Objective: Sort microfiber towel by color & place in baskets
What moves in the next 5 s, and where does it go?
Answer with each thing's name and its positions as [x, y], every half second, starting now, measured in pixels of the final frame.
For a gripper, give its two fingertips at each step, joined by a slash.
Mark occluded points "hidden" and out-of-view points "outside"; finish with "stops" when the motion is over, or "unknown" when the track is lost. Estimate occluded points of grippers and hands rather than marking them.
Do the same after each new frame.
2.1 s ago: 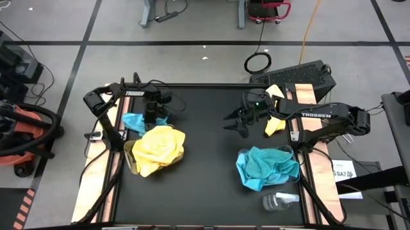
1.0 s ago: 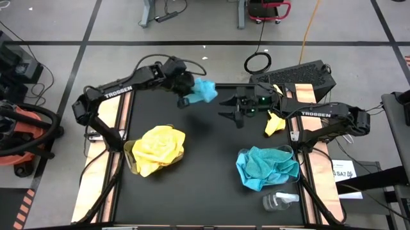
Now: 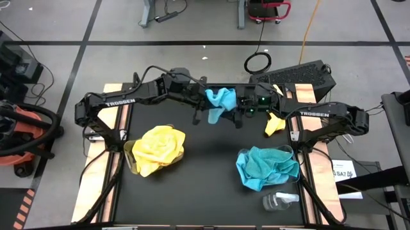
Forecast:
light blue microfiber towel: [221, 103] [223, 106] [233, 110] [265, 126] [278, 146] [274, 157] [269, 160] [265, 162] [262, 163] stops
robot's left gripper: [222, 106]/[222, 106] [226, 110]/[226, 111] [223, 109]/[222, 120] [217, 115]/[214, 127] [216, 115]/[214, 127] [214, 116]/[212, 128] [210, 118]/[208, 130] [209, 116]/[208, 128] [209, 114]/[209, 126] stops
robot's right gripper: [217, 113]/[218, 101] [216, 112]/[216, 108] [228, 114]/[228, 114] [263, 133]/[263, 133] [281, 154]/[281, 154] [282, 160]/[282, 160] [283, 165]/[283, 165] [275, 166]/[275, 166] [273, 169]/[272, 168] [275, 172]/[274, 162] [285, 168]/[283, 157]

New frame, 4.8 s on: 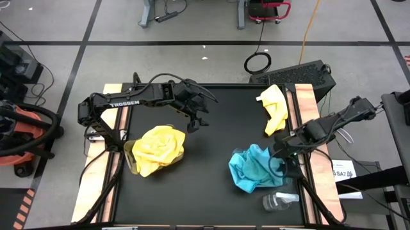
robot's left gripper: [209, 113]/[208, 125] [223, 118]/[221, 130] [244, 144]/[239, 152] [252, 154]/[247, 163] [251, 162]/[246, 170] [245, 168]/[245, 168] [245, 168]/[245, 168] [245, 168]/[243, 170] [246, 153]/[240, 160] [245, 145]/[239, 151] [244, 144]/[238, 149]
robot's right gripper: [277, 171]/[275, 161] [276, 171]/[274, 160] [269, 169]/[267, 158] [260, 172]/[259, 161] [253, 169]/[254, 158] [259, 166]/[260, 156] [251, 166]/[252, 157] [254, 169]/[254, 168] [262, 171]/[262, 171] [262, 178]/[262, 176] [269, 167]/[269, 159]

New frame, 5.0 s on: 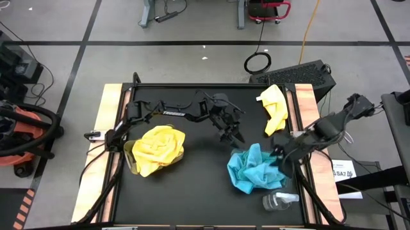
robot's left gripper: [244, 144]/[238, 149] [240, 134]/[232, 141] [226, 124]/[220, 135] [221, 129]/[216, 140] [218, 130]/[213, 141] stops
robot's right gripper: [269, 167]/[269, 159] [277, 140]/[279, 131] [275, 140]/[274, 130] [259, 134]/[258, 124] [261, 125]/[262, 116] [260, 113]/[263, 106] [263, 111]/[269, 105] [264, 105]/[271, 101] [264, 112]/[270, 108] [267, 114]/[272, 109] [266, 116]/[270, 112]

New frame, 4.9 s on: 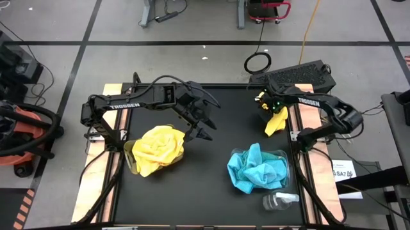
yellow microfiber towel: [274, 112] [271, 116] [259, 119] [250, 118] [249, 120] [247, 124] [243, 120] [230, 121] [205, 131] [180, 141] [167, 146]
robot's left gripper: [216, 130]/[211, 140] [216, 130]/[211, 140] [224, 113]/[221, 125] [238, 102]/[237, 114] [240, 104]/[238, 118] [245, 117]/[240, 130] [243, 125]/[242, 126] [231, 108]/[231, 109] [208, 117]/[208, 117] [179, 134]/[179, 135] [163, 142]/[163, 143]
robot's right gripper: [266, 115]/[270, 111] [265, 118]/[266, 118] [259, 113]/[260, 113] [253, 98]/[253, 98] [250, 103]/[250, 103] [246, 106]/[246, 106] [248, 110]/[248, 110] [262, 118]/[262, 118] [262, 120]/[262, 111] stops

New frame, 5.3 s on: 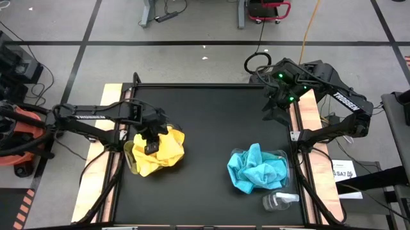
robot's left gripper: [160, 144]/[160, 145] [160, 153]/[160, 153] [161, 153]/[161, 154] [157, 148]/[158, 156] [157, 145]/[158, 154] [163, 146]/[163, 148] [166, 156]/[166, 156] [169, 158]/[169, 159] [173, 148]/[173, 155] [163, 152]/[162, 158] [167, 154]/[163, 160]
robot's right gripper: [263, 120]/[263, 112] [262, 119]/[261, 111] [260, 118]/[259, 110] [260, 118]/[259, 110] [260, 118]/[259, 110] [260, 118]/[259, 109] [259, 117]/[258, 109] [258, 116]/[257, 108] stops

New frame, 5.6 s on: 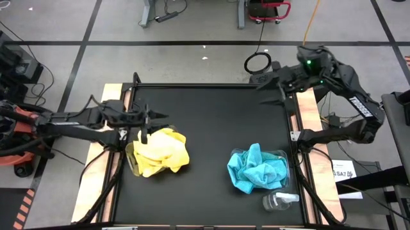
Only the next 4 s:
robot's left gripper: [170, 117]/[170, 126] [161, 105]/[162, 114] [165, 112]/[166, 120] [167, 117]/[167, 124] [163, 118]/[164, 126] [158, 117]/[159, 125] stops
robot's right gripper: [258, 103]/[255, 92] [263, 104]/[261, 94] [251, 113]/[249, 106] [253, 121]/[252, 114] [256, 123]/[255, 116] [259, 120]/[258, 113] stops

